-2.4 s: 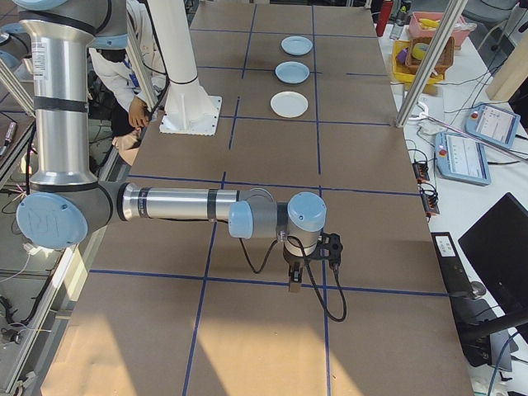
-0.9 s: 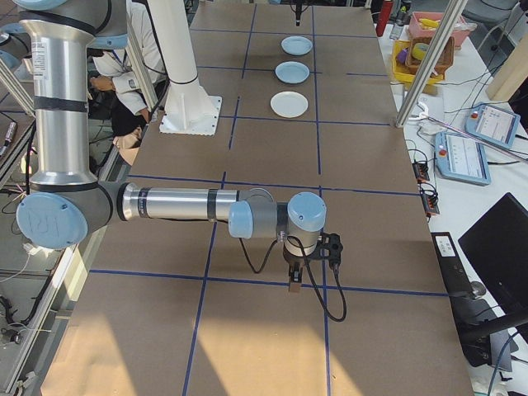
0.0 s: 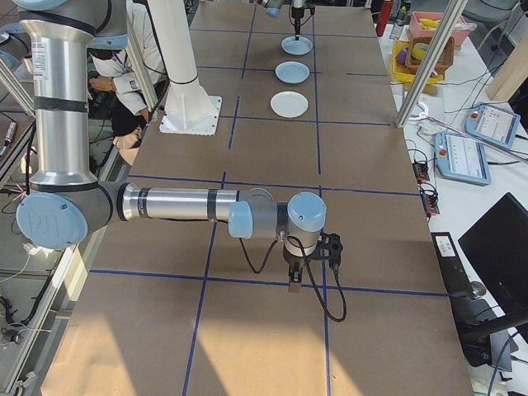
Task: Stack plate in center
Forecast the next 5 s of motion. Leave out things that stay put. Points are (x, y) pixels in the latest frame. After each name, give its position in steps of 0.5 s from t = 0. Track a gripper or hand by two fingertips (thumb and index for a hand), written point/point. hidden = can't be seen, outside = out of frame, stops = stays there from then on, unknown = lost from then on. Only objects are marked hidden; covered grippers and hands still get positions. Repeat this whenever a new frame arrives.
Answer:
light blue plate: (297, 45) (299, 42) (301, 38) (301, 44) (301, 52) (301, 60) (297, 65) (293, 70) stops
left gripper: (297, 40)/(297, 36) (299, 36)/(299, 33) (300, 31)/(300, 29) (299, 37)/(299, 35) (297, 45)/(297, 43) (296, 53)/(295, 51) (292, 60)/(288, 57) (288, 67)/(282, 63) (288, 80)/(282, 75) (289, 91)/(283, 86) (286, 93)/(282, 89)
human hand: (94, 79)/(88, 83) (94, 79)/(88, 83) (94, 79)/(88, 83) (93, 84)/(88, 88) (92, 89)/(88, 94) (92, 93)/(88, 99) (92, 93)/(89, 99) (92, 92)/(89, 98) (96, 93)/(93, 99) (106, 95)/(104, 103) (126, 102)/(125, 111)

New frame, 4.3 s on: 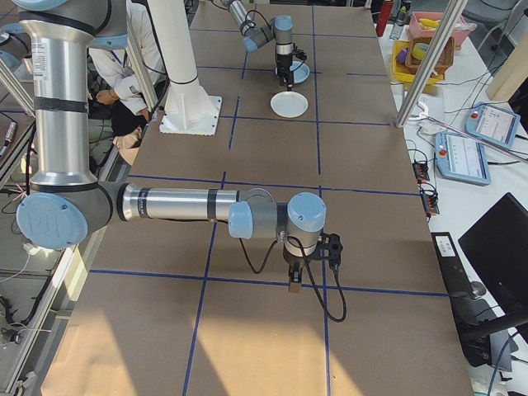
white plate: (289, 104) (289, 104) (289, 104) (291, 97) (293, 85) (292, 74) (291, 64) (292, 68) stops
left gripper: (290, 91)/(283, 85) (287, 92)/(282, 88) (283, 94)/(282, 92) (286, 88)/(285, 86) (290, 77)/(289, 75) (290, 66)/(290, 65) (290, 56)/(290, 54) (291, 55)/(291, 51) (292, 54)/(292, 49) outside outside
human hand: (100, 93)/(97, 100) (119, 100)/(118, 108) (139, 107)/(139, 117) (148, 110)/(148, 120) stops

